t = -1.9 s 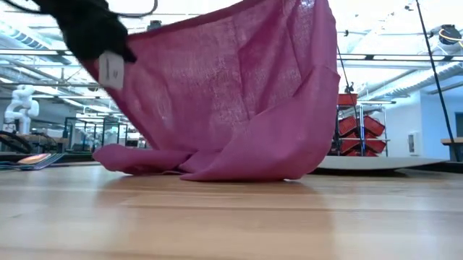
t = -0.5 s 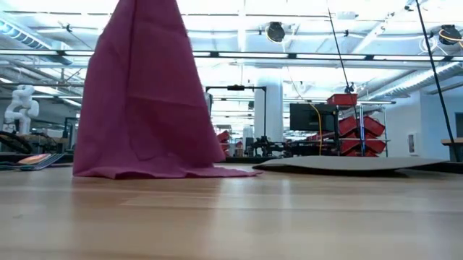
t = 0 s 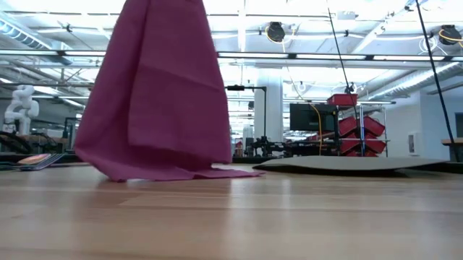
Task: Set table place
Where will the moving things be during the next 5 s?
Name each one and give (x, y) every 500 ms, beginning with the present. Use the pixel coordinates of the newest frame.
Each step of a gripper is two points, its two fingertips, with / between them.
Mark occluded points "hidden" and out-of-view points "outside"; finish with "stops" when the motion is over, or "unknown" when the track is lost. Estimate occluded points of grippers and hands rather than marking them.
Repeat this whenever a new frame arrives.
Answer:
magenta cloth napkin: (159, 90) (182, 97) (203, 90) (221, 90) (235, 83) (242, 80) (243, 81) (251, 78) (268, 68) (284, 65) (273, 63)
robot's right gripper: outside outside/(248, 2) (246, 13)/(260, 15) (258, 33)/(275, 33) (274, 58)/(285, 55) (284, 75)/(295, 72) (292, 85)/(298, 84) (304, 33)/(304, 33) outside outside outside

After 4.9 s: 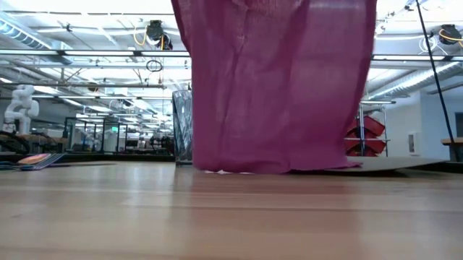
magenta cloth napkin: (276, 69) (260, 40) (261, 53) (260, 64) (261, 64) (254, 76) (242, 91) (246, 125) (259, 136) (270, 131) (264, 140)
robot's left gripper: outside outside outside outside outside outside outside (103, 55)/(103, 55) (125, 87)/(125, 87) (131, 86)/(131, 86) (133, 89)/(133, 89)
robot's right gripper: outside outside outside outside outside outside outside (396, 59)/(396, 59) (410, 68)/(410, 68) (417, 6)/(417, 6) (403, 59)/(403, 59)

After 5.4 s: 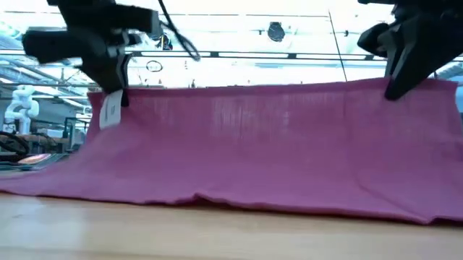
magenta cloth napkin: (264, 153) (228, 177) (228, 178) (242, 186) stops
robot's left gripper: (127, 106)/(127, 106) (137, 116)/(134, 121) (144, 107)/(141, 119) (142, 106)/(138, 119) (125, 137)/(117, 143) (117, 140)/(126, 137) (117, 182)/(134, 186) (140, 127)/(163, 129) (115, 173)/(138, 182) (120, 180)/(136, 186) (132, 187)/(141, 191)
robot's right gripper: (386, 100)/(386, 100) (382, 127)/(375, 125) (359, 101)/(349, 103) (360, 99)/(349, 102) (368, 95)/(354, 99) (350, 103)/(339, 104) (337, 111)/(326, 112) (351, 109)/(337, 109) (353, 108)/(339, 108) stops

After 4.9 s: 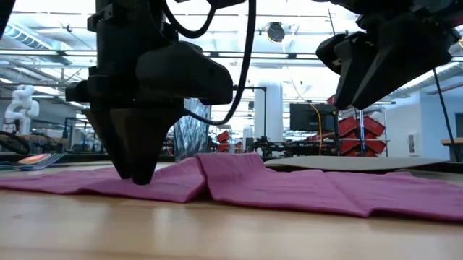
magenta cloth napkin: (245, 186) (240, 182) (237, 178) (235, 176) (237, 180) (237, 180) (237, 181) (237, 183) (264, 195) stops
robot's left gripper: (132, 186)/(143, 190) (138, 182)/(138, 182) (168, 112)/(168, 112) (159, 119)/(159, 119) (133, 110)/(139, 114) (84, 141)/(87, 149) (98, 178)/(101, 187) (78, 156)/(73, 166) (103, 140)/(99, 150) (176, 85)/(182, 85) (218, 104)/(227, 102)
robot's right gripper: (354, 107)/(339, 108) (355, 107)/(340, 108) (355, 107)/(340, 108) (366, 112)/(350, 113) outside outside outside/(442, 149) outside outside outside outside

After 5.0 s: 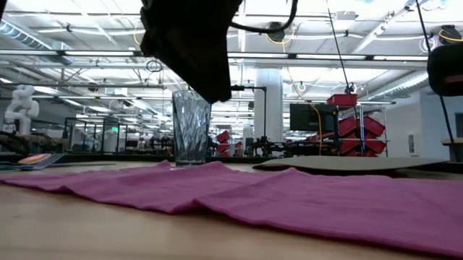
magenta cloth napkin: (264, 196) (264, 196) (264, 196) (273, 193) (289, 186) (300, 170) (266, 178) (255, 196) stops
robot's left gripper: (218, 104)/(227, 102) (226, 98)/(237, 95) (227, 98)/(239, 94) (228, 96)/(239, 91) (307, 25)/(328, 8) (315, 45)/(341, 30) (248, 14)/outside (239, 11)/outside (246, 124)/(265, 119) (280, 190)/(305, 193) (304, 188)/(334, 188)
robot's right gripper: outside outside outside outside (419, 111)/(419, 111) (346, 88)/(346, 88) (313, 74)/(297, 79) (372, 105)/(332, 119) outside/(404, 160) (455, 170)/(398, 167) (462, 186)/(403, 181)

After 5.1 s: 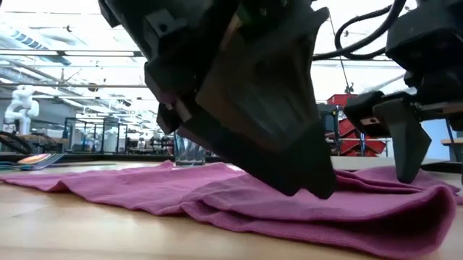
magenta cloth napkin: (255, 196) (256, 195) (256, 195) (260, 191) (256, 194) (253, 196) (254, 196) (256, 196) (254, 196) (231, 195) (219, 201)
robot's left gripper: (301, 192)/(330, 193) (301, 195)/(328, 196) (295, 197)/(321, 200) (292, 200)/(318, 202) (292, 200)/(318, 202) (292, 198)/(317, 201) (271, 166)/(292, 166) (243, 187)/(265, 186) (239, 203)/(262, 202) (182, 252)/outside (150, 246)/(150, 247)
robot's right gripper: outside/(406, 185) (423, 197)/(397, 192) (414, 178)/(413, 178) (354, 141)/(354, 141) (335, 148)/(321, 146) (347, 148)/(324, 144) (394, 107)/(350, 112) (354, 141)/(324, 136) (350, 140)/(320, 134) stops

